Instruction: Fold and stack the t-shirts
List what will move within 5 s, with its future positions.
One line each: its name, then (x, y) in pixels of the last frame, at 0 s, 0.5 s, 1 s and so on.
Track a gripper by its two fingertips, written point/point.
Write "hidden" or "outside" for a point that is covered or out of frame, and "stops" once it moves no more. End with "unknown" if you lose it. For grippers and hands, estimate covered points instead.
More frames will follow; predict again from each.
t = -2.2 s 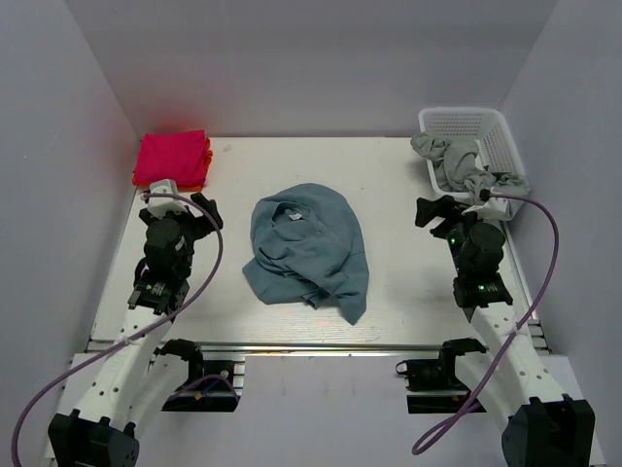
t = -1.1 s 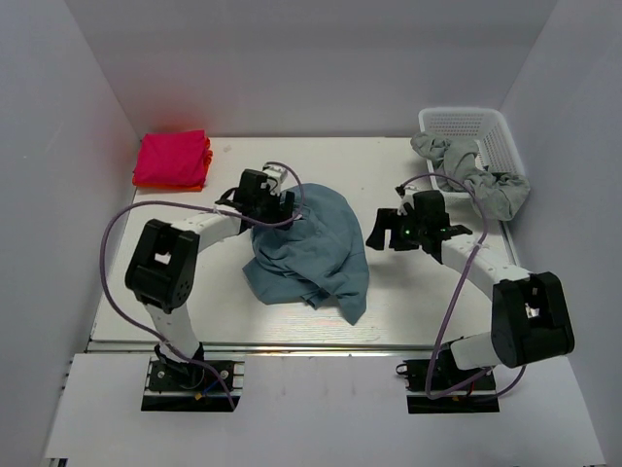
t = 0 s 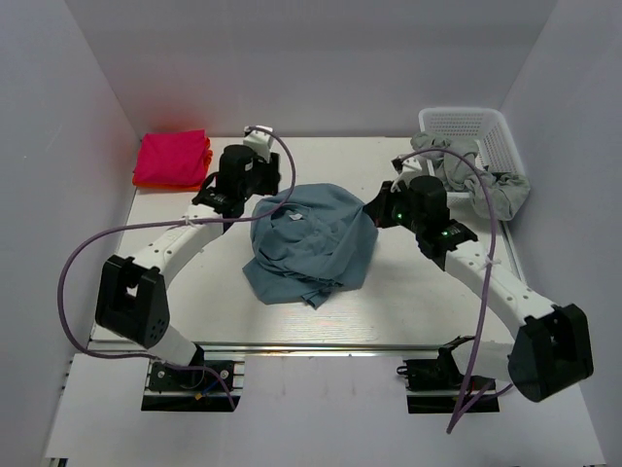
blue-gray t-shirt: (310, 243) (310, 244) (310, 244) (311, 235) (322, 189) (329, 138) (252, 186) (217, 243) (268, 266) (274, 271) (280, 277)
robot's left gripper: (263, 172)/(282, 177) (262, 213)/(287, 224) (266, 207)/(266, 207) (263, 186)/(263, 186) (234, 110)/(234, 110) (190, 47)/(190, 47) (106, 40)/(106, 40) (162, 43)/(162, 43) (329, 153)/(346, 168) (309, 194)/(332, 207) (234, 272)/(264, 266)
robot's right gripper: (365, 207)/(365, 207) (361, 215)/(361, 215) (360, 221)/(360, 221) (363, 212)/(363, 212) (410, 139)/(410, 139) (466, 63)/(466, 63) (569, 51)/(569, 51) (542, 91)/(542, 91) (455, 110)/(455, 110) (412, 136)/(424, 135) (324, 226)/(343, 216)

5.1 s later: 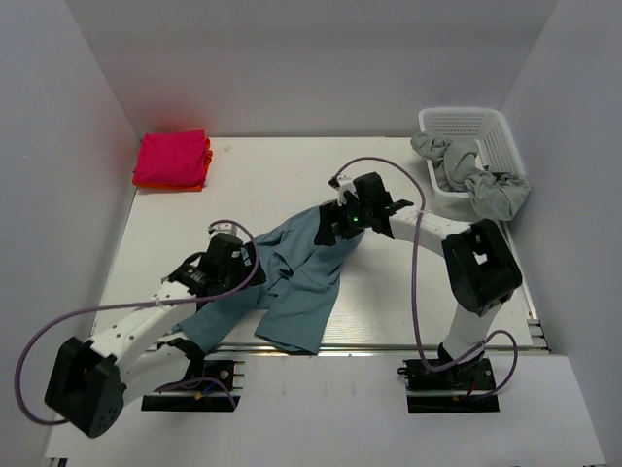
blue-gray t-shirt: (282, 278) (288, 265) (316, 242) (328, 232) (328, 232) (328, 232) (328, 231) (323, 225) (302, 211) (335, 176) (348, 160)
robot's left gripper: (234, 282)/(264, 275) (256, 261)/(284, 256) (277, 220)/(305, 222) (228, 278)/(258, 271) (235, 273)/(254, 267) (248, 270)/(248, 270) (249, 265)/(249, 265) (247, 226)/(247, 226) (216, 152)/(216, 152) (145, 127)/(145, 127) (89, 113)/(89, 113)
robot's right gripper: (315, 241)/(334, 233) (326, 231)/(346, 231) (361, 207)/(385, 209) (351, 220)/(376, 215) (345, 251)/(370, 244) (334, 283)/(356, 272) (335, 303)/(346, 295) (343, 258)/(343, 258) (413, 143)/(413, 143) (534, 74)/(534, 74) outside

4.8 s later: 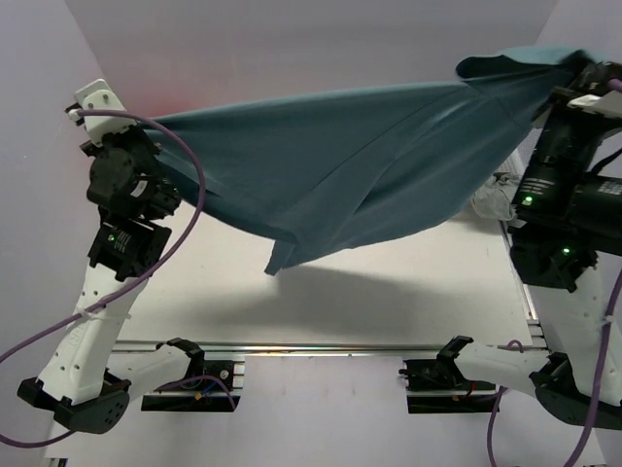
blue-gray t-shirt: (355, 156) (345, 169) (337, 191) (322, 217) (323, 205) (324, 205) (324, 205) (324, 205) (324, 205) (324, 206) (325, 214)
robot's left gripper: (109, 120)/(109, 120) (65, 123)/(65, 123) (121, 116)/(121, 116) (204, 152)/(204, 152) (223, 148)/(223, 148) (224, 145)/(252, 147) (229, 223)/(258, 220) (215, 265)/(243, 256) (215, 268)/(242, 257) (222, 266)/(249, 257) (245, 277)/(270, 275)
robot's right gripper: (599, 53)/(599, 53) outside (546, 55)/(546, 55) (420, 116)/(420, 116) (407, 123)/(407, 123) (380, 139)/(405, 129) (310, 214)/(331, 197) (278, 298)/(293, 280) (276, 291)/(294, 274) (284, 292)/(294, 283) (302, 302)/(302, 302)

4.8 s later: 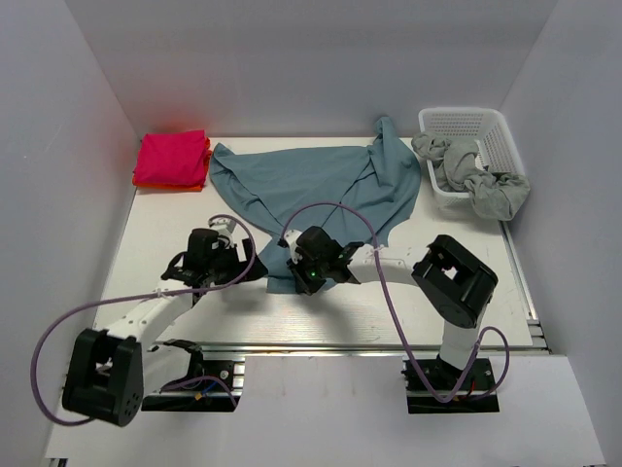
blue-gray t-shirt: (324, 206) (328, 228) (328, 229) (333, 227) (350, 230) (358, 232) (358, 232) (358, 231) (349, 226) (340, 218) (338, 217)
robot's left gripper: (242, 274)/(267, 270) (248, 275)/(273, 274) (235, 252)/(263, 247) (232, 231)/(261, 225) (247, 228)/(276, 228) (334, 230)/(355, 247) (370, 251)/(386, 267) (368, 242)/(368, 242) (285, 167)/(285, 167) (264, 136)/(264, 136) (240, 131)/(267, 139)
robot's right gripper: (297, 290)/(297, 290) (312, 328)/(314, 325) (306, 316)/(316, 301) (315, 295)/(336, 287) (376, 286)/(406, 289) (404, 280)/(435, 292) (419, 269)/(449, 284) (412, 273)/(443, 285) (396, 275)/(427, 281) (385, 271)/(416, 274) (375, 271)/(405, 272)

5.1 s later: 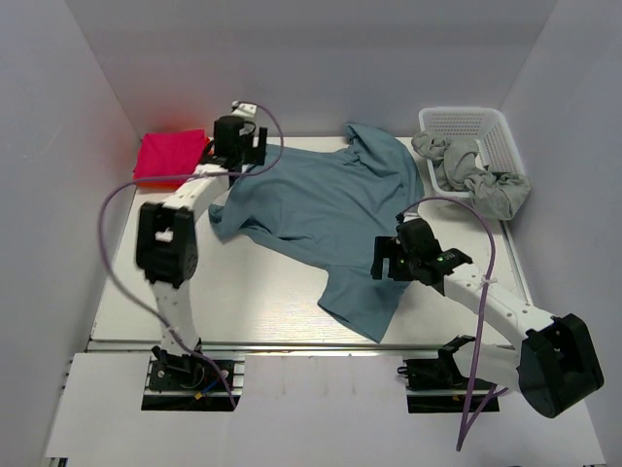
blue-gray t-shirt: (338, 217) (338, 217) (338, 217) (338, 217) (338, 215) (337, 212) (338, 213) (338, 217) (334, 229) stops
robot's left gripper: (229, 147)/(258, 152) (215, 233)/(243, 232) (223, 236)/(241, 236) (227, 229)/(227, 229) (236, 176)/(236, 176) (228, 176)/(255, 177) (240, 194)/(266, 192) (242, 239)/(268, 235) (222, 229)/(252, 222) (216, 236)/(240, 231) (219, 238)/(235, 234)
robot's right gripper: (372, 272)/(401, 272) (351, 286)/(376, 281) (349, 287)/(374, 281) (350, 286)/(375, 280) (353, 282)/(379, 277) (354, 284)/(381, 280) (350, 289)/(376, 288) (371, 272)/(399, 281) (381, 252)/(410, 254) stops

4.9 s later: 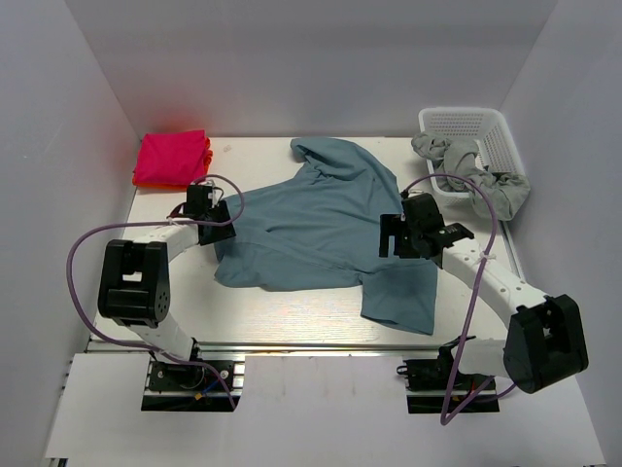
blue-gray t-shirt: (333, 233) (333, 233) (333, 233) (333, 233) (333, 233) (333, 233) (331, 232) (328, 227) (325, 223) (314, 185) (326, 171)
robot's left gripper: (217, 238)/(234, 233) (227, 240)/(238, 237) (237, 239)/(237, 239) (231, 228)/(231, 228) (228, 228)/(228, 228) (227, 226)/(227, 226) (227, 222)/(227, 222) (233, 231)/(233, 231) (237, 220)/(237, 220) (193, 144)/(193, 144) (126, 97)/(126, 97)
robot's right gripper: (381, 250)/(411, 250) (382, 250)/(412, 251) (385, 252)/(415, 253) (385, 256)/(415, 257) (390, 261)/(421, 266) (405, 305)/(435, 319) (408, 312)/(413, 315) (406, 269)/(406, 269) (408, 234)/(408, 234) (459, 125)/(459, 125) (523, 62)/(523, 62)

